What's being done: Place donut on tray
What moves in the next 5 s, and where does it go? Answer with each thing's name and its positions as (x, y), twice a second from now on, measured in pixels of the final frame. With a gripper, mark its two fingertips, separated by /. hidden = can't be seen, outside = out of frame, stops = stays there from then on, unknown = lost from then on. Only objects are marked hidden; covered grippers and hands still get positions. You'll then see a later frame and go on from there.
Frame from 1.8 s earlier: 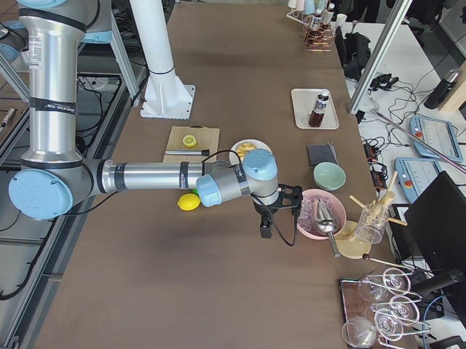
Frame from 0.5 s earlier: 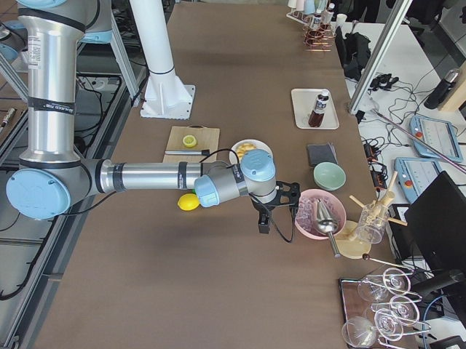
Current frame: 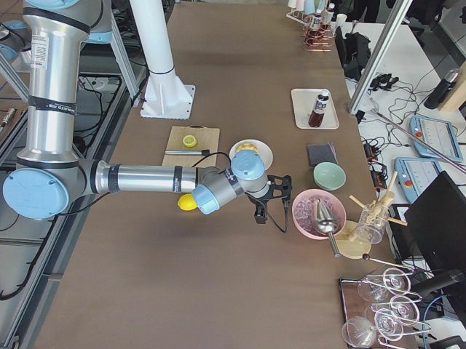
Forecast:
white round plate: (251, 156) (251, 156) (251, 156) (251, 156) (251, 156) (252, 155) (253, 154) (255, 147) (261, 118) (264, 92) (259, 72)
golden donut: (248, 153) hidden hidden hidden hidden hidden hidden (254, 144) (260, 114) (262, 87) (257, 68)
left gripper: (261, 223)/(260, 218) (260, 211)/(259, 205) (256, 200)/(255, 193) (252, 190)/(251, 182) (247, 180)/(247, 171) (247, 176)/(247, 169) (247, 173)/(247, 168) (248, 165)/(248, 161) (252, 138)/(251, 133) (253, 111)/(253, 107) (248, 88)/(247, 84)

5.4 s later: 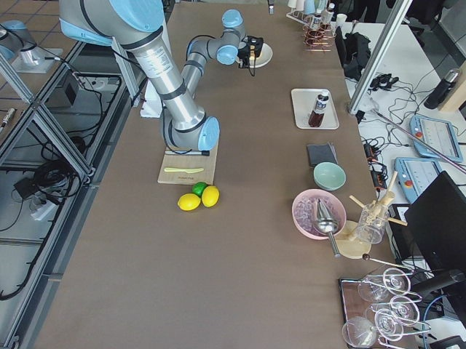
white round plate: (255, 55) (255, 51) (256, 47) (261, 45) (264, 43) (265, 42) (265, 43) (267, 44) (275, 52) (285, 61) (297, 74)
golden donut: (253, 52) (254, 48) (255, 45) (259, 43) (263, 41) (263, 41) (264, 41) (266, 43) (274, 51) (283, 60) (296, 73)
left gripper: (244, 67)/(242, 63) (244, 62)/(242, 59) (244, 58)/(243, 55) (249, 56)/(247, 53) (252, 54)/(249, 52) (252, 55)/(247, 52) (253, 57)/(247, 53) (255, 59)/(248, 56) (258, 65)/(252, 62) (261, 73)/(256, 70) (264, 87)/(259, 84)
right gripper: (271, 12)/(272, 14) (267, 20)/(268, 23) (264, 27)/(265, 31) (262, 29)/(263, 33) (261, 31)/(262, 35) (261, 31)/(261, 34) (261, 32)/(262, 35) (262, 34)/(264, 36) (269, 41)/(271, 44) (278, 50)/(279, 53) (288, 64)/(289, 66)

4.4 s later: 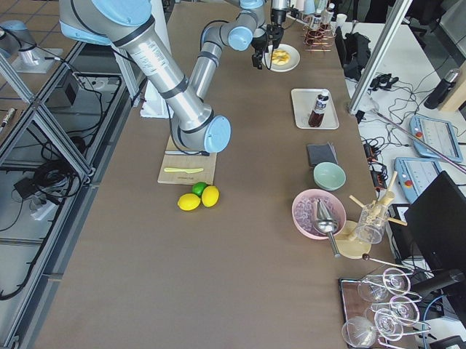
white round plate: (281, 57) (294, 70) (306, 83) (315, 93) (315, 96) (313, 99) stops
golden donut: (280, 56) (292, 69) (304, 82) (313, 93) (313, 96) (312, 99) stops
left gripper: (260, 69)/(255, 66) (263, 83)/(258, 80) (266, 97)/(261, 93) (268, 110)/(263, 106) (267, 117)/(263, 114) (267, 119)/(262, 115) (267, 124)/(263, 120) (271, 138)/(269, 135) (276, 160)/(276, 156) (271, 187)/(271, 184) (263, 216)/(263, 212)
right gripper: (275, 47)/(276, 49) (285, 60)/(286, 62) (295, 73)/(296, 75) (302, 83)/(304, 85) (301, 86)/(304, 89) (298, 85)/(305, 88) (293, 76)/(302, 79) (284, 47)/(289, 51) (274, 20)/(276, 22) outside outside

